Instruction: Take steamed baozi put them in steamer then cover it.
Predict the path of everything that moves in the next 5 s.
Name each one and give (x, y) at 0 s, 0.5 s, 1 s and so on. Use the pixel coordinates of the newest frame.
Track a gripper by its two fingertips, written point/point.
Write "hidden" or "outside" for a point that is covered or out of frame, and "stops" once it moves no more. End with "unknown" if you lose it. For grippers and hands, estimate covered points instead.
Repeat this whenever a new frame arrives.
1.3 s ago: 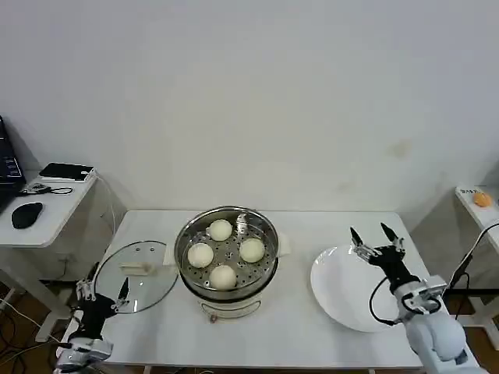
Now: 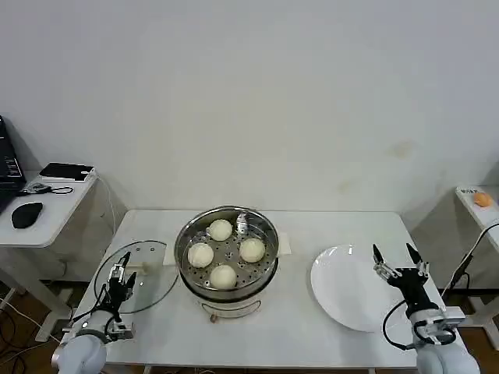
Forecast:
glass lid with white handle: (136, 277) (136, 276) (136, 273) (136, 270) (135, 269) (120, 265) (103, 251) (133, 232) (181, 231) (209, 239) (222, 242)
robot's left gripper: (134, 256)/(139, 273) (138, 249)/(143, 266) (139, 253)/(139, 253) (138, 250)/(138, 250) (139, 249)/(139, 249) (123, 243)/(123, 243) (102, 233)/(102, 233) (126, 205)/(126, 205) (178, 204)/(178, 204) (214, 214)/(214, 214) (227, 222)/(227, 222)
robot's right gripper: (378, 241)/(407, 240) (385, 248)/(415, 249) (387, 254)/(416, 256) (385, 257)/(415, 258) (385, 258)/(414, 259) (386, 255)/(415, 257) (383, 251)/(412, 253) (383, 253)/(412, 256) (379, 251)/(409, 253) (386, 254)/(418, 254) (383, 256)/(415, 256)

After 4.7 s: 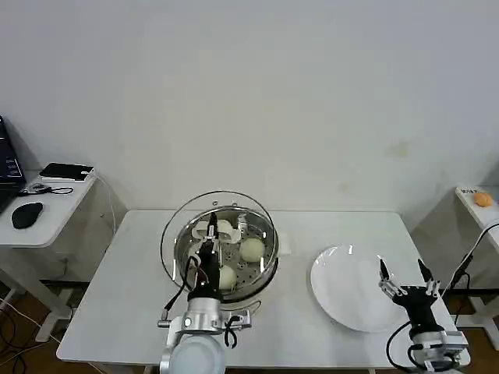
robot's left gripper: (220, 218)/(220, 218) (228, 218)/(228, 218) (233, 216)/(233, 216) (230, 220)/(230, 220) (231, 222)/(231, 222) (230, 214)/(234, 235) (222, 214)/(228, 235) (212, 217)/(223, 239) (168, 209)/(193, 229) (120, 241)/(150, 251) (114, 270)/(144, 277)
robot's right gripper: (386, 256)/(419, 257) (380, 258)/(411, 259) (377, 259)/(407, 260) (371, 258)/(400, 259) (370, 258)/(399, 260) (370, 260)/(398, 261) (368, 260)/(396, 261) (367, 261)/(395, 261) (353, 259)/(381, 259) (337, 265)/(363, 263) (332, 266)/(358, 263)

